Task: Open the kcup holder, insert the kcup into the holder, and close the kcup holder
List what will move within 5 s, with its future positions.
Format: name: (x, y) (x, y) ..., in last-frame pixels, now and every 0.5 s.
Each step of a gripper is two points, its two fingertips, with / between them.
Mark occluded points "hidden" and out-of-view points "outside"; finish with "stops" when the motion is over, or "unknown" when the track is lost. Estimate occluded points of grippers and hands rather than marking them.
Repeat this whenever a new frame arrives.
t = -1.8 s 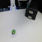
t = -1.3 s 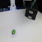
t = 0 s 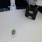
black K-cup drawer with silver handle: (32, 11) (32, 11) (32, 11) (32, 11) (32, 12) (31, 12) (31, 13) (31, 14) (31, 14) (31, 14) (30, 15)
robot gripper with teal finger pads: (29, 9)/(35, 11) (29, 11)/(34, 13) (29, 13)/(34, 15) (29, 13)/(34, 15) (29, 13)/(33, 14) (29, 13)/(33, 15) (28, 15)/(32, 17) (27, 17)/(32, 18) (27, 17)/(32, 19) (27, 18)/(31, 20) (26, 19)/(31, 21)

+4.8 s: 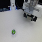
black K-cup drawer with silver handle: (30, 15) (30, 16) (30, 16) stops
robot gripper with teal finger pads: (27, 18)/(31, 20) (26, 20)/(31, 22) (25, 21)/(31, 24) (23, 21)/(30, 26) (19, 22)/(24, 28) (14, 23)/(17, 32) (12, 27)/(13, 37) (11, 30)/(12, 40) (12, 30)/(13, 39) (13, 30)/(14, 39) (13, 29)/(14, 38)

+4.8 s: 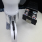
white K-cup with green lid: hidden hidden hidden hidden hidden (18, 27) (24, 20) (29, 15) (32, 12) (34, 10) (35, 9)
robot gripper with teal finger pads: (13, 29)/(14, 38) (13, 30)/(15, 38) (13, 30)/(14, 37) (13, 31)/(14, 36) (14, 30)/(15, 34) (17, 26)/(19, 30) (22, 19)/(25, 22) (27, 13)/(31, 16) (30, 10)/(34, 12) (32, 8)/(36, 10) (33, 8)/(38, 9)

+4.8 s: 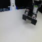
white K-cup with green lid: (35, 9) (35, 9) (34, 9) (33, 10) (33, 10) (32, 11) (32, 11) (31, 12) (32, 12) (31, 12) (31, 13)
robot gripper with teal finger pads: (34, 8)/(38, 9) (33, 8)/(37, 10) (32, 8)/(36, 10) (32, 8)/(36, 10) (31, 9)/(35, 10) (31, 9)/(34, 11) (30, 10)/(34, 11) (30, 11)/(33, 12) (30, 11)/(34, 12) (30, 12)/(33, 13) (29, 12)/(33, 14)

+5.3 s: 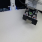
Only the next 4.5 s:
black K-cup drawer with silver handle: (30, 16) (30, 16) (30, 16) (30, 16) (30, 16) (30, 16) (30, 16) (31, 15) (31, 13) (31, 12)
robot gripper with teal finger pads: (29, 12)/(34, 14) (29, 11)/(36, 12) (28, 13)/(36, 14) (27, 15)/(35, 17) (27, 17)/(35, 18) (26, 18)/(34, 20) (26, 20)/(33, 22) (28, 19)/(34, 19) (29, 16)/(35, 17) (30, 14)/(35, 14)

